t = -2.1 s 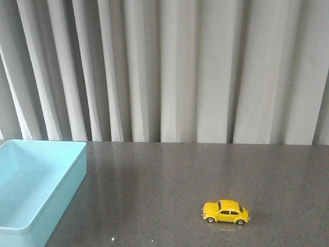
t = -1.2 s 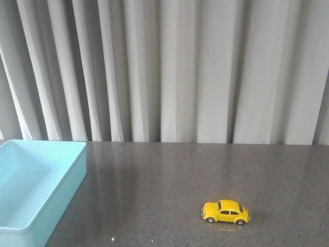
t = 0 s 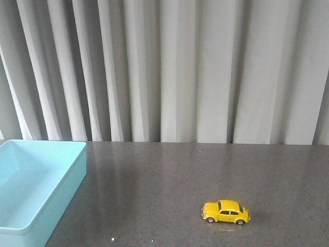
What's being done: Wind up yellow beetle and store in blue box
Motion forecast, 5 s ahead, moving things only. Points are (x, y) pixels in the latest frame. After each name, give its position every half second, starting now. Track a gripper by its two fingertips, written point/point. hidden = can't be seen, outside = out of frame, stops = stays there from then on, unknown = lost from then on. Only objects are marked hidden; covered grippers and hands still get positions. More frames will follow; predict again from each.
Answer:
yellow toy beetle car: (226, 212) (226, 212) (226, 212) (226, 212) (226, 212) (226, 212) (226, 212) (226, 212) (224, 212) (222, 211) (238, 212)
robot's right gripper: outside outside outside outside outside (282, 234)/(311, 227) (241, 204)/(268, 204) (222, 195)/(244, 197) (217, 205)/(239, 207) (217, 207)/(238, 211) (235, 208)/(256, 211)

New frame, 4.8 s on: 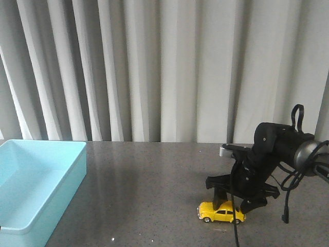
yellow toy beetle car: (222, 211) (265, 212) (287, 213) (267, 213) (138, 214) (121, 216) (105, 218) (89, 219) stops
robot's left gripper: outside outside outside outside outside outside outside outside (51, 198)/(63, 216) (85, 193)/(91, 213) (92, 210)/(96, 229)
robot's right gripper: (220, 208)/(241, 211) (263, 207)/(285, 211) (289, 208)/(309, 211) (294, 180)/(315, 182) (273, 140)/(295, 138) (311, 227)/outside outside outside stops

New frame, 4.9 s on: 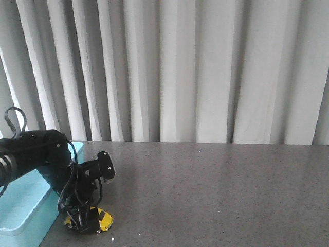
yellow toy beetle car: (89, 219) (86, 223) (60, 204) (34, 186) (9, 168) (14, 196) (17, 207) stops
robot's left gripper: (91, 207)/(96, 226) (93, 217)/(95, 231) (102, 211)/(106, 224) (71, 165)/(80, 175) (0, 165)/(17, 169) (12, 190)/(27, 193) (14, 199)/(29, 201) (9, 193)/(29, 196) outside/(9, 152) outside outside

